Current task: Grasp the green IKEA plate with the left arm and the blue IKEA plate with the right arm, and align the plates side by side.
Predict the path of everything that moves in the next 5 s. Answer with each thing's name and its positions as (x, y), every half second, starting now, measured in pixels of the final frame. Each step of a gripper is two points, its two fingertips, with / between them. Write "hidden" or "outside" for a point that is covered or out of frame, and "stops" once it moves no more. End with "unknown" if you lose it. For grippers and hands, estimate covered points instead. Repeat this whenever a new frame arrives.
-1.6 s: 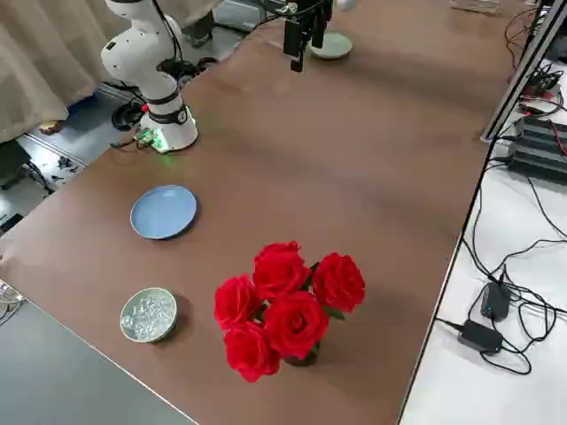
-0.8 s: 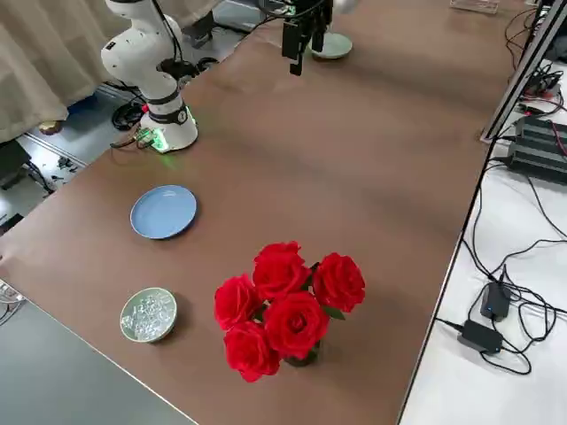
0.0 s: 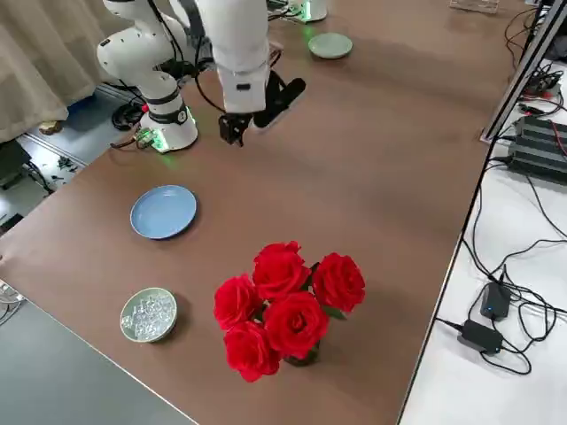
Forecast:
blue plate: (163, 212) (163, 212) (163, 212) (169, 209) (175, 207) (182, 205) (198, 196) (215, 188) (233, 180) (254, 172) (274, 164)
green plate: (330, 45) (330, 45) (330, 45) (330, 47) (329, 49) (329, 50) (330, 55) (331, 60) (333, 66) (334, 72) (336, 79)
left gripper: (229, 143)/(242, 145) (207, 160)/(217, 157) (184, 178)/(191, 168) (187, 187)/(194, 178) (189, 196)/(196, 188) (191, 205)/(198, 197) (207, 198)/(214, 191) (223, 191)/(229, 185) (241, 183)/(247, 177) (262, 174)/(267, 168) (282, 165)/(287, 159)
right gripper: outside outside (346, 18)/(357, 6) (338, 31)/(346, 22) (329, 44)/(335, 37) (320, 58)/(324, 52) (327, 65)/(331, 59) (333, 72)/(337, 67) (338, 79)/(342, 73) (339, 85)/(343, 80) (342, 90)/(345, 86)

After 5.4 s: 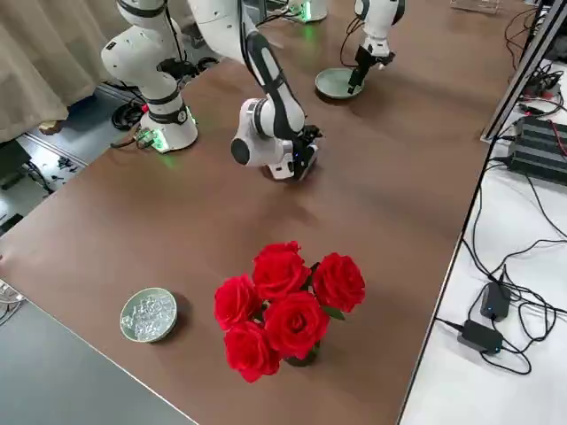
blue plate: (289, 157) (298, 151) (307, 146) (318, 143) (322, 139) (326, 135) (332, 131) (337, 127) (341, 123) stops
green plate: (339, 83) (343, 84) (346, 84) (349, 89) (351, 89) (353, 89) (357, 89) (361, 89) (363, 89) stops
left gripper: (299, 158)/(303, 152) (307, 152)/(312, 147) (316, 147)/(321, 142) (324, 143)/(329, 137) (327, 140)/(332, 135) (330, 137)/(335, 132) (334, 133)/(339, 128) (339, 128)/(343, 124) (342, 124)/(346, 120) stops
right gripper: (350, 93)/(353, 89) (353, 96)/(356, 91) (356, 98)/(359, 94) (360, 102)/(362, 97) (363, 103)/(366, 99) (366, 104)/(369, 100) (369, 104)/(371, 100) (371, 104)/(374, 99) (374, 104)/(377, 99) stops

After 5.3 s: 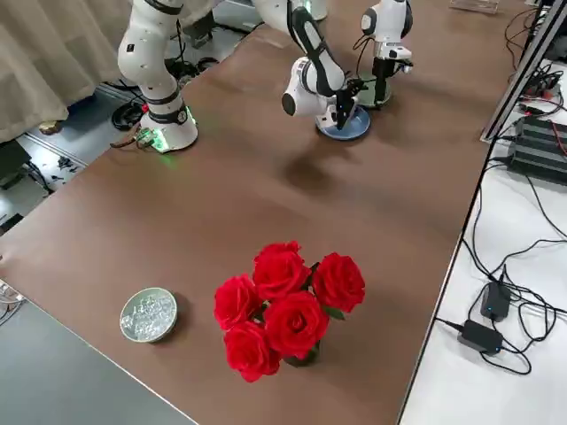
left gripper: (342, 122)/(346, 118) (342, 122)/(348, 117) (343, 121)/(349, 116) (343, 120)/(350, 115) (347, 119)/(354, 112) (350, 118)/(358, 108) (352, 118)/(358, 108) (349, 121)/(351, 112) (346, 123)/(345, 115) (338, 116)/(338, 107) (322, 94)/(331, 80)
right gripper: (377, 107)/(380, 103) (378, 107)/(380, 103) (378, 108)/(381, 103) (378, 108)/(381, 103) (379, 100)/(382, 95) (379, 92)/(382, 86) (379, 88)/(383, 81) outside outside outside outside

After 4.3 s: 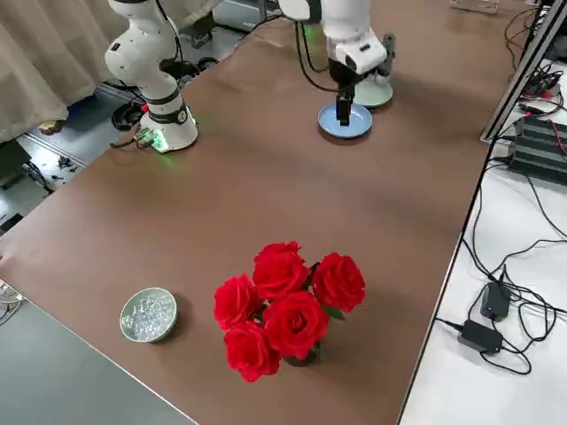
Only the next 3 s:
left gripper: (345, 125)/(341, 118) (328, 103)/(334, 91) (312, 81)/(326, 63) (296, 59)/(319, 36) (300, 57)/(322, 35) (304, 55)/(326, 33) (307, 54)/(328, 32)

